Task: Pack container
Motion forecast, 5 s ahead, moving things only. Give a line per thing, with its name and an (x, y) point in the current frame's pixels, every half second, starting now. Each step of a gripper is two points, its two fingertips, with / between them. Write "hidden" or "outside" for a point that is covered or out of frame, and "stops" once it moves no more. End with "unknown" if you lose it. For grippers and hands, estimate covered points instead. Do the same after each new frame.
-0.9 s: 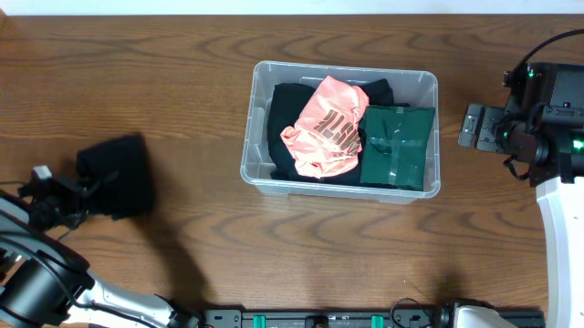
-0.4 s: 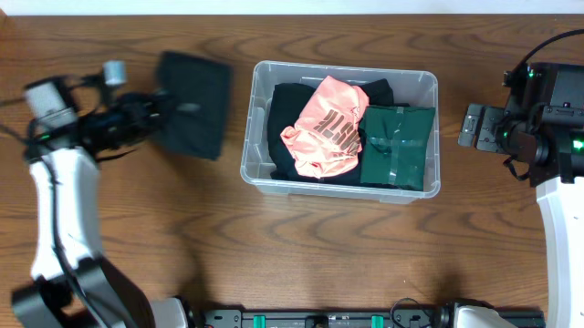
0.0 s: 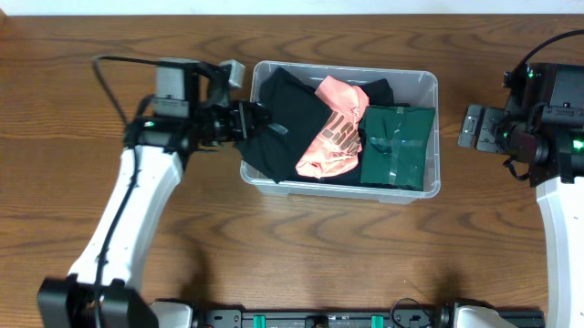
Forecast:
robot's left gripper: (263, 117)/(266, 117) (258, 119)/(270, 113) (230, 96)/(267, 80) (249, 119)/(288, 112) (240, 114)/(282, 109) (246, 110)/(263, 109) (271, 131)/(273, 131) (257, 122)/(291, 125) (135, 122)/(182, 106) (116, 141)/(164, 122) (118, 193)/(170, 176)
robot's right gripper: (470, 123)/(526, 133) (470, 123)/(526, 133) (470, 124)/(526, 133) (468, 123)/(524, 133) (468, 124)/(523, 133) (468, 124)/(523, 133) (468, 124)/(523, 133) (467, 124)/(522, 133) (443, 108)/(496, 111) (441, 111)/(493, 115) (468, 168)/(523, 183)

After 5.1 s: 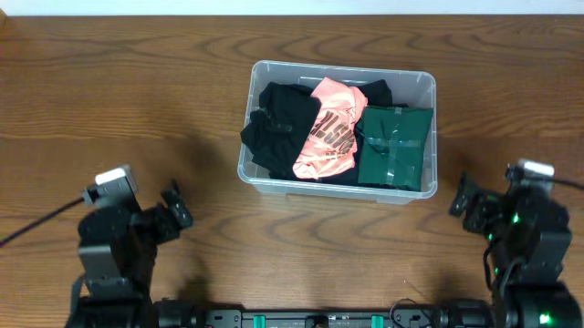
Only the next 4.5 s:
robot's left gripper: (121, 203)/(172, 185) (126, 223)/(177, 206) (126, 223)/(177, 206) (126, 223)/(177, 206) (126, 223)/(177, 206) (127, 223)/(177, 206) (141, 222)/(188, 209) (149, 191)/(194, 181) stops
robot's right gripper: (469, 178)/(523, 194) (458, 225)/(511, 240) (461, 225)/(515, 241) (444, 179)/(495, 184) (433, 181)/(484, 182) stops

